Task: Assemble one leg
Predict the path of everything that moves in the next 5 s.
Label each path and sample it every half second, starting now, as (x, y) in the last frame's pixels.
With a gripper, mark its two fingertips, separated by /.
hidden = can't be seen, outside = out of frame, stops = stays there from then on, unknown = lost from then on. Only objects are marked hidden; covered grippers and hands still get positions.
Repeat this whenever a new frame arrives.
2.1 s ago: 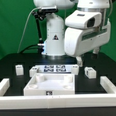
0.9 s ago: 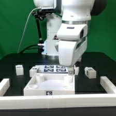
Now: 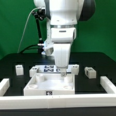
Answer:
white square tabletop: (51, 85) (51, 85) (51, 85) (51, 85) (51, 86) (50, 87) (50, 87) (57, 87) (68, 87) (76, 87) (83, 88)
gripper: (64, 75)/(65, 69) (64, 75)/(65, 69) (53, 77)/(55, 70) (52, 83)/(54, 76) (53, 82)/(54, 77) (53, 80)/(53, 79) (53, 80)/(53, 79) (55, 81)/(55, 80) (60, 81)/(60, 80) (75, 80)/(75, 80) (79, 81)/(78, 80)

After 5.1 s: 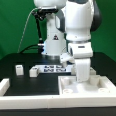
gripper: (79, 81)/(78, 80) (79, 82)/(78, 79) (80, 84)/(77, 77) (80, 78)/(78, 72) (81, 73)/(80, 68) (77, 71)/(85, 66) (80, 69)/(93, 66) (80, 69)/(96, 67) (81, 68)/(97, 66) (83, 66)/(98, 64) (83, 68)/(98, 66)

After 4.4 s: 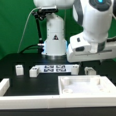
white table leg with tags: (90, 72) (90, 72) (90, 72) (90, 71) (90, 69) (89, 66) (91, 62) (93, 60) (95, 62) (95, 63) (98, 63)
gripper: (83, 66)/(98, 65) (84, 67)/(98, 66) (83, 72)/(98, 70) (82, 73)/(96, 72) (86, 73)/(92, 72) (86, 70)/(92, 69) (87, 57)/(94, 56) (88, 60)/(96, 59) (90, 61)/(98, 60) (91, 61)/(99, 60) (92, 60)/(100, 59)

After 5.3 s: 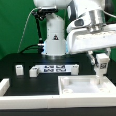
white table leg with tags: (101, 65) (103, 65) (108, 67) (105, 76) (103, 79) (103, 79) (103, 79) (103, 79) (103, 79) (103, 79) (104, 78)
gripper: (97, 63)/(104, 62) (98, 64)/(105, 62) (103, 66)/(111, 64) (100, 73)/(108, 72) (98, 76)/(106, 75) (96, 77)/(108, 75) (93, 78)/(111, 75) (95, 72)/(114, 69) (97, 75)/(115, 70) (92, 74)/(111, 68) (96, 74)/(109, 70)

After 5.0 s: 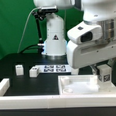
white table leg with tags: (104, 78) (104, 78) (103, 78) (103, 78) (104, 78) (105, 78) (105, 78) (104, 78) (104, 78) (103, 78) (102, 79)
gripper: (96, 74)/(109, 70) (97, 74)/(106, 71) (99, 72)/(108, 73) (102, 71)/(109, 74) (100, 71)/(111, 75) (95, 73)/(115, 75) (96, 77)/outside (97, 79)/(113, 75) (100, 78)/(109, 76) (97, 77)/(107, 77) (97, 76)/(104, 78)

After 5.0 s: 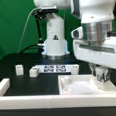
white table leg with tags: (102, 79) (103, 79) (105, 80) (105, 80) (105, 80) (105, 80) (103, 79) (103, 79) (104, 80) (105, 80) (106, 80)
gripper: (97, 76)/(104, 78) (99, 76)/(103, 79) (95, 75)/(108, 80) (94, 75)/(114, 77) (93, 78)/(114, 76) (97, 78)/(110, 76) (98, 77)/(108, 77) (98, 77)/(107, 78) (101, 76)/(105, 79) (101, 75)/(106, 80) (98, 75)/(112, 80)

